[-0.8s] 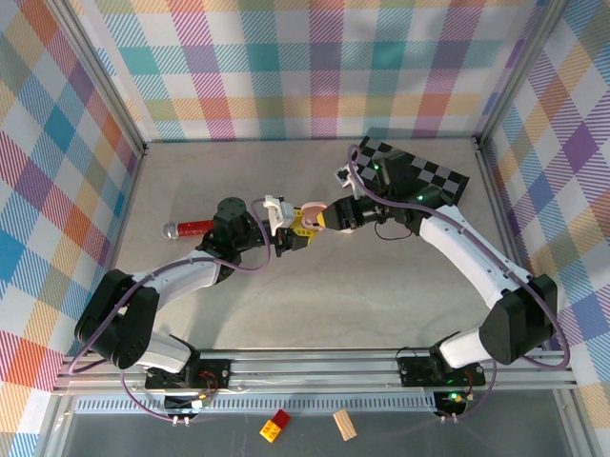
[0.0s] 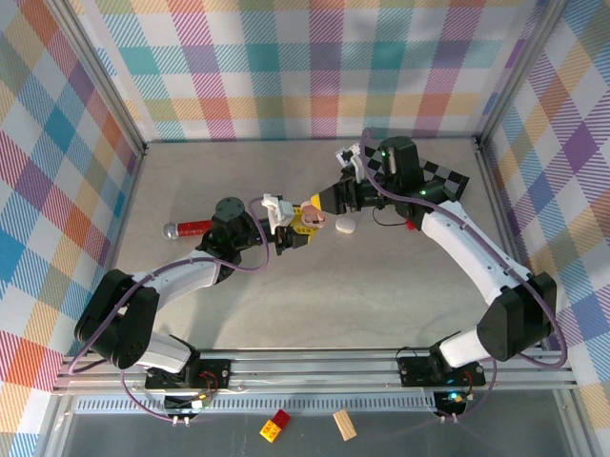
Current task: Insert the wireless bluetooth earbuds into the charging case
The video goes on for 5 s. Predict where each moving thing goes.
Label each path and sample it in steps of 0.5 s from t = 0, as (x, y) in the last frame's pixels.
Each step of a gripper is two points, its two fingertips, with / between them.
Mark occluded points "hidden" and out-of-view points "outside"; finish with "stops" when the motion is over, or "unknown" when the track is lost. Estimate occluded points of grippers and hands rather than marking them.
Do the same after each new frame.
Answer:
pink earbud charging case: (313, 215) (314, 213) (314, 204) (314, 204) (315, 205) (315, 208) (335, 229) (341, 248) (347, 253) stops
robot's left gripper: (315, 218)/(318, 229) (314, 213)/(317, 224) (314, 204)/(318, 215) (316, 205)/(320, 216) (317, 205)/(321, 216) (314, 200)/(325, 229) (304, 219)/(316, 251) (298, 235)/(309, 266) (286, 222)/(302, 248) (228, 212)/(258, 224) (196, 231)/(229, 232)
robot's right gripper: (312, 201)/(320, 196) (322, 207)/(331, 202) (328, 211)/(333, 217) (318, 205)/(320, 212) (317, 207)/(318, 210) (320, 207)/(321, 210) (336, 228)/(339, 232) (342, 246)/(346, 250) (344, 242)/(361, 253) (369, 210)/(398, 217) (402, 226)/(436, 226)

